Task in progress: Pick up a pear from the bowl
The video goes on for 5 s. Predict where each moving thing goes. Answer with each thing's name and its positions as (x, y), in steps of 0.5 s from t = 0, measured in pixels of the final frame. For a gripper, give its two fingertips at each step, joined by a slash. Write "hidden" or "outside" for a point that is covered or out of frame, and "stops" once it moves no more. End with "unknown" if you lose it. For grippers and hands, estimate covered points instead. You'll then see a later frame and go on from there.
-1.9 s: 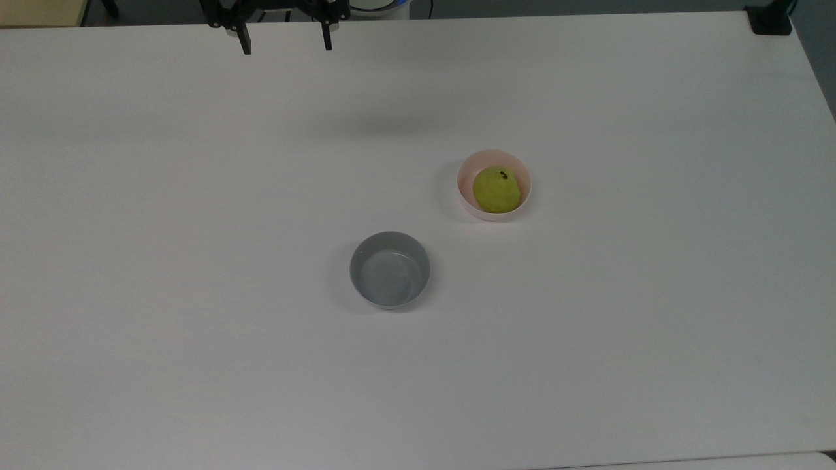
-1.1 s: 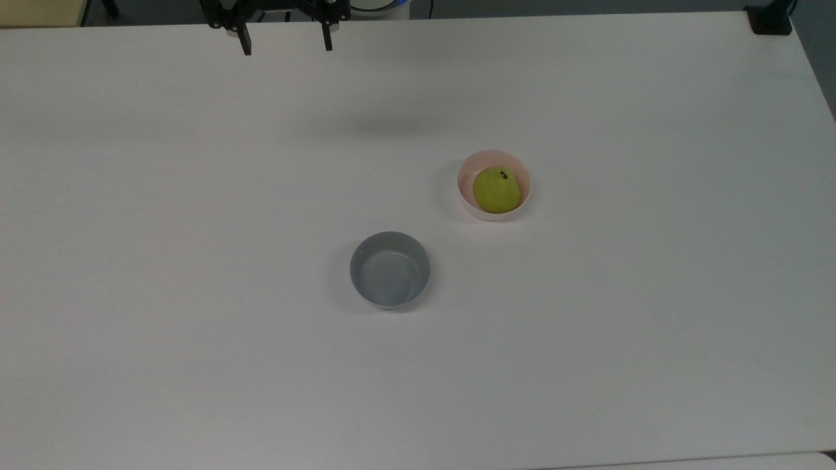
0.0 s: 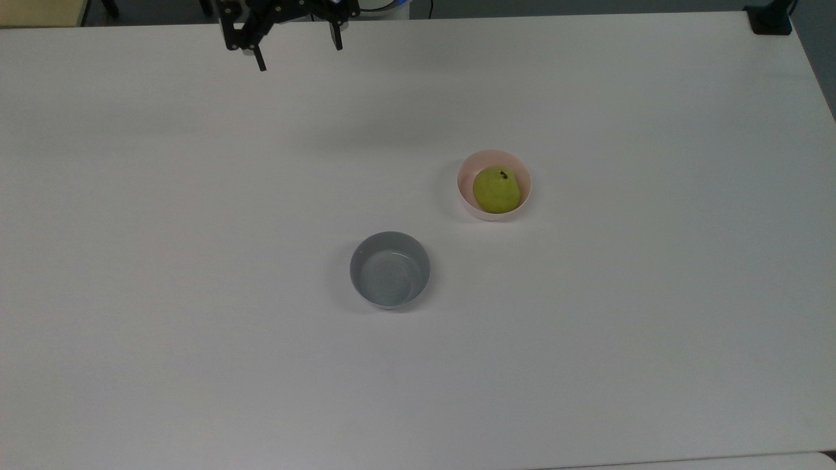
green pear: (496, 189) (496, 189) (496, 189) (496, 189) (496, 189) (496, 189) (496, 189) (497, 182) (479, 144) (436, 94) (389, 64)
black two-finger gripper: (263, 69)/(340, 50) (333, 87)/(401, 57) (410, 122)/(477, 97) (454, 159)/(518, 140) (472, 182)/(532, 164) (471, 193)/(525, 175) (478, 198)/(516, 184) (479, 186)/(519, 173) (460, 148)/(503, 135) (413, 97)/(462, 88) (364, 65)/(417, 59)

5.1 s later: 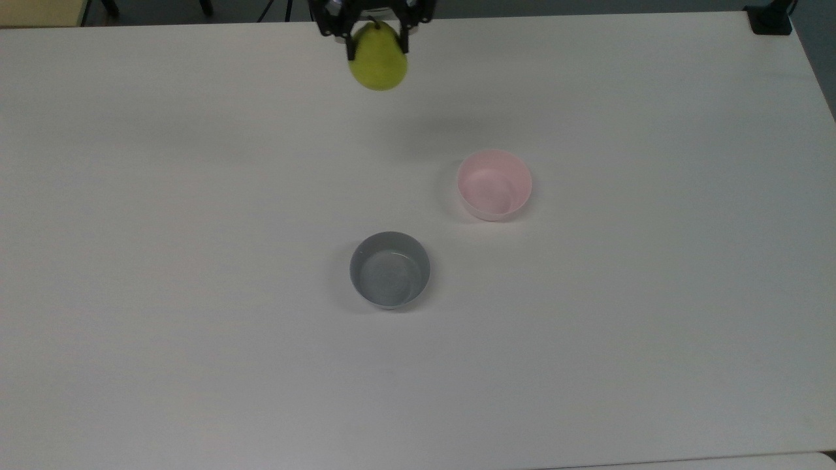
green pear: (378, 57) (301, 46) (244, 38) (190, 46) (192, 95) (199, 138) (211, 169) stops
black two-finger gripper: (351, 59)/(405, 52) (270, 50)/(327, 40) (212, 42)/(269, 32) (159, 48)/(213, 41) (164, 96)/(214, 91) (173, 138)/(220, 135) (185, 168)/(230, 165) (184, 173)/(236, 171) (176, 160)/(238, 158) (163, 110)/(233, 109) (170, 53)/(246, 61)

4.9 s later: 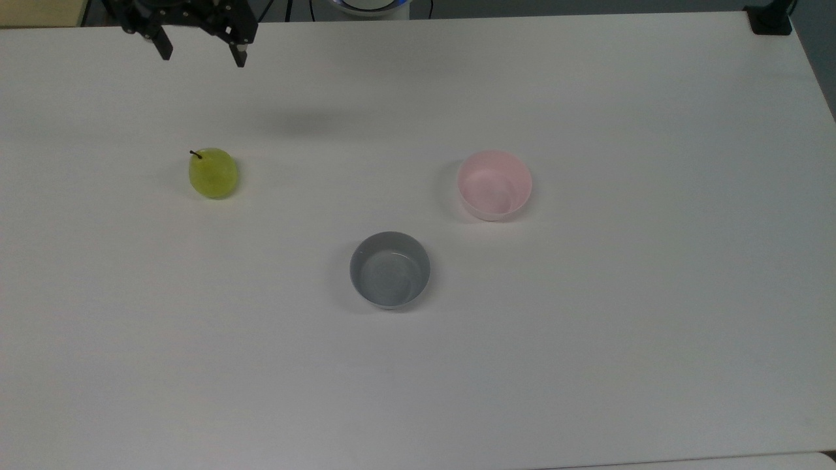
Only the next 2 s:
black two-finger gripper: (166, 59)/(242, 67) (195, 13)/(276, 20) (222, 12)/(304, 13) (239, 26)/(323, 22) (242, 33)/(327, 27)

